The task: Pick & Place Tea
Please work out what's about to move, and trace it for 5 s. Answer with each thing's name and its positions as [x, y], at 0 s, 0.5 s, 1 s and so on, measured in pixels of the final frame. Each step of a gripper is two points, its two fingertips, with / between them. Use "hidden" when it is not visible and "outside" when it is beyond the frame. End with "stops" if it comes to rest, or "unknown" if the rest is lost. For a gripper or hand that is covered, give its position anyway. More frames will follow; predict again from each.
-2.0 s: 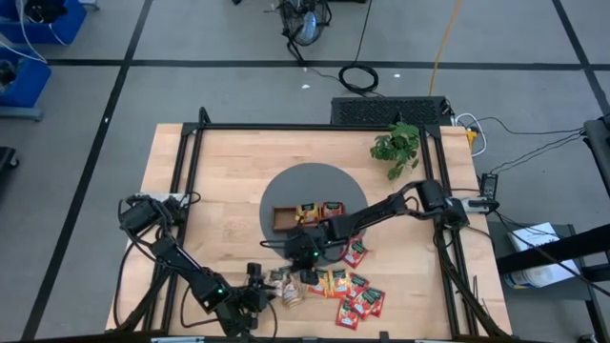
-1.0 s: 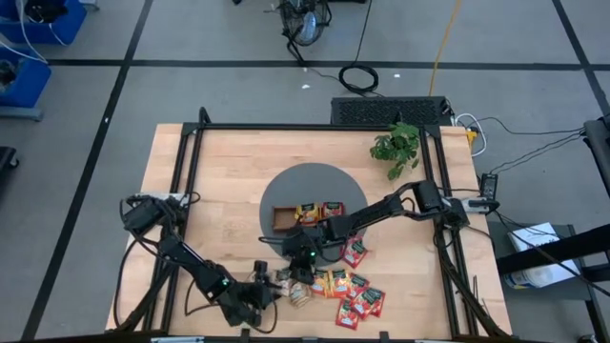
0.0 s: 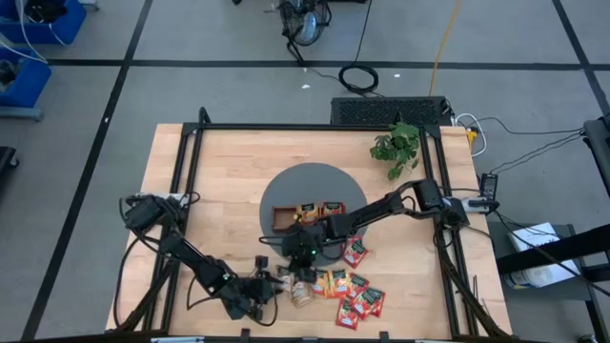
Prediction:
beige tea packet: [284, 272] [280, 269] hidden hidden hidden [286, 210] stops
beige tea packet: [283, 283] [257, 282] [257, 284] [257, 284] [257, 284] [257, 284] [257, 284] hidden hidden [257, 284] hidden
robot's left gripper: [281, 283]/[280, 291] [265, 289]/[264, 297] [259, 284]/[259, 293] [259, 284]/[259, 292] [259, 284]/[259, 292] [260, 282]/[260, 290] [260, 279]/[260, 288] [282, 281]/[281, 290] [320, 267]/[318, 276] [310, 263]/[308, 271] [293, 251]/[292, 259]
robot's right gripper: [287, 269]/[287, 269] [285, 264]/[285, 264] [287, 235]/[287, 235] [288, 203]/[288, 203] [289, 207]/[289, 207] [290, 205]/[290, 203] [295, 193]/[296, 185] [349, 213]/[349, 213] [355, 244]/[355, 244] stops

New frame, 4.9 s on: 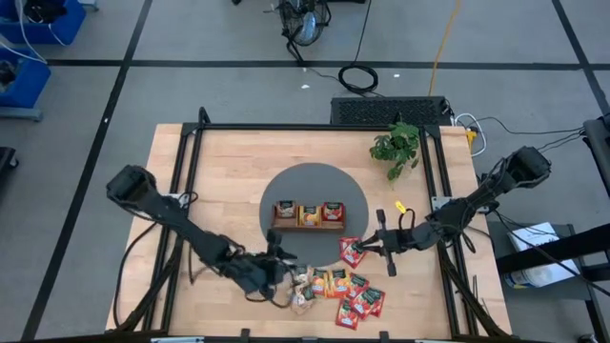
robot's left gripper: [299, 255]/[298, 263] [272, 245]/[271, 254] [291, 246]/[289, 255] [336, 264]/[333, 272] [349, 265]/[346, 273] [349, 260]/[346, 267] stops
robot's right gripper: [356, 246]/[356, 246] [359, 249]/[359, 249] [365, 247]/[365, 247] [367, 248]/[367, 248] [369, 247]/[369, 246] [368, 247]/[370, 242] [366, 249]/[368, 243] [363, 253]/[365, 247] [368, 257]/[371, 253] [370, 257]/[371, 255] [365, 255]/[365, 255]

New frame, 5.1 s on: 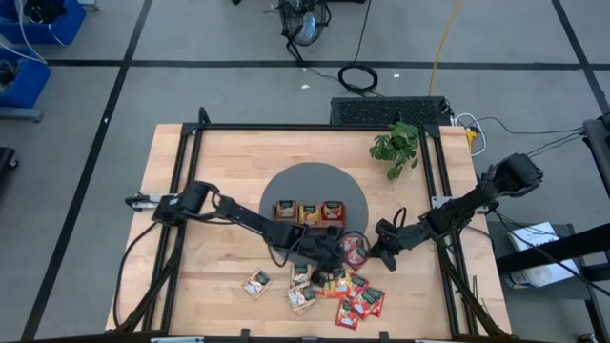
red tea packet: [355, 256] [348, 256] [339, 214] [332, 213] stops
robot's left gripper: [346, 261]/[343, 268] [308, 262]/[307, 266] [286, 240]/[286, 242] stops
robot's right gripper: [364, 255]/[364, 255] [354, 253]/[354, 253] [350, 211]/[350, 211] [335, 205]/[335, 205] [339, 206]/[339, 206] [336, 208]/[336, 208] [334, 210]/[334, 209] [332, 204]/[333, 199] [327, 195]/[328, 191] stops

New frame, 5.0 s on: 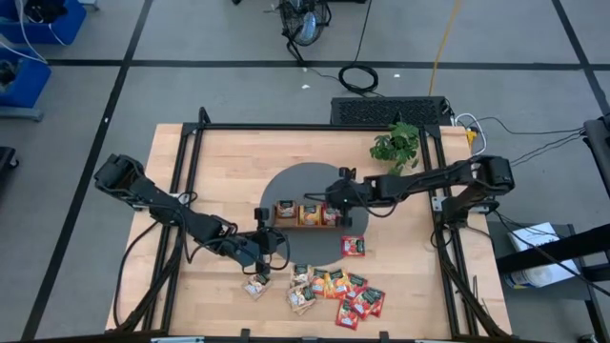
yellow tea packet: [338, 282] [338, 282] [336, 279] [334, 276] [333, 277] [331, 275] [326, 275] [320, 274] stops
yellow tea packet: [334, 285] [334, 285] [333, 285] [332, 285] [332, 285] [331, 285] [324, 284] [317, 284] stops
beige tea packet: [301, 297] [301, 297] [301, 298] [301, 298] [301, 299] [300, 299] [295, 299] [289, 301] stops
robot's left gripper: [288, 236]/[288, 238] [309, 270]/[308, 272] [324, 277]/[323, 279] [322, 272]/[322, 275] [319, 273]/[319, 275] [321, 264]/[321, 267] [319, 258]/[321, 268] [307, 255]/[310, 266] [307, 263]/[310, 274] [309, 266]/[310, 276] [311, 271]/[311, 271]
robot's right gripper: [328, 197]/[328, 196] [341, 239]/[340, 234] [348, 292]/[348, 291] [336, 283]/[336, 283] [331, 270]/[331, 270] [337, 285]/[337, 285] [334, 281]/[334, 281] [331, 277]/[331, 277] [331, 273]/[331, 273] stops

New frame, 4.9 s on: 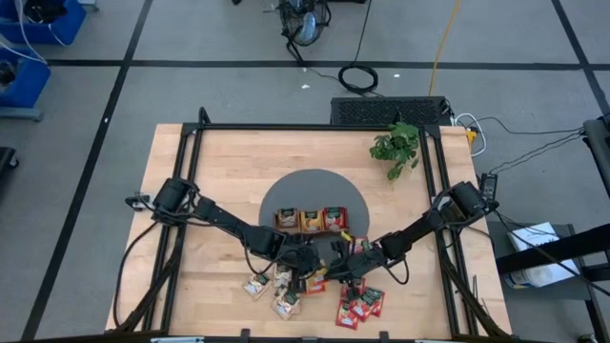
yellow tea packet: [318, 273] [321, 265] [322, 257] [320, 253] [316, 248] [313, 228] [310, 213] stops
robot's left gripper: [311, 270]/[311, 272] [309, 265]/[309, 265] [310, 261]/[310, 261] [312, 258]/[312, 259] [311, 250]/[311, 254] [284, 243]/[286, 256] [272, 246]/[274, 254] stops
robot's right gripper: [328, 273]/[327, 273] [327, 274]/[325, 263] [322, 264]/[322, 253] [321, 258]/[320, 252] [317, 249]/[317, 249] [310, 228]/[310, 228] [315, 206]/[315, 206] [311, 211]/[311, 211] [312, 210]/[312, 210] [312, 213]/[313, 206] [314, 215]/[314, 204]

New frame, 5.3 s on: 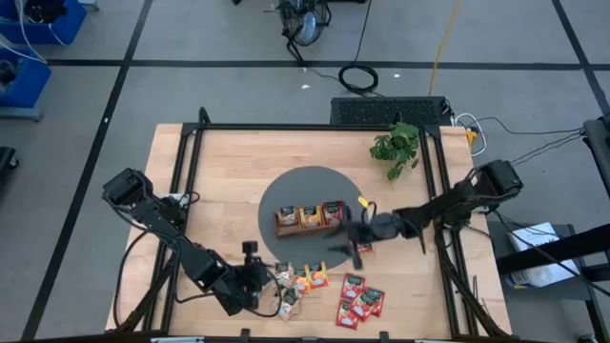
yellow tea packet: [301, 281] [301, 281] [299, 280] [301, 277] [303, 272] [303, 269] [304, 268] stops
beige tea packet: [287, 302] [287, 302] [288, 301] [290, 297] [292, 292] [293, 289] [293, 287] [294, 285] [299, 283] [305, 283] [313, 295]
robot's left gripper: [275, 270]/[274, 280] [274, 302]/[272, 312] [282, 308]/[279, 318] [290, 290]/[288, 299] [290, 282]/[289, 291] [290, 280]/[289, 289] [292, 277]/[291, 286] [292, 277]/[291, 286] [297, 277]/[296, 286] [297, 274]/[296, 284] [302, 281]/[301, 291]
robot's right gripper: [324, 249]/[322, 239] [313, 282]/[311, 277] [306, 290]/[304, 287] [307, 288]/[305, 281] [307, 290]/[306, 283] [309, 288]/[306, 281] [306, 289]/[303, 282] [301, 285]/[299, 281] [300, 279]/[300, 279] [310, 284]/[310, 284] [322, 300]/[322, 300]

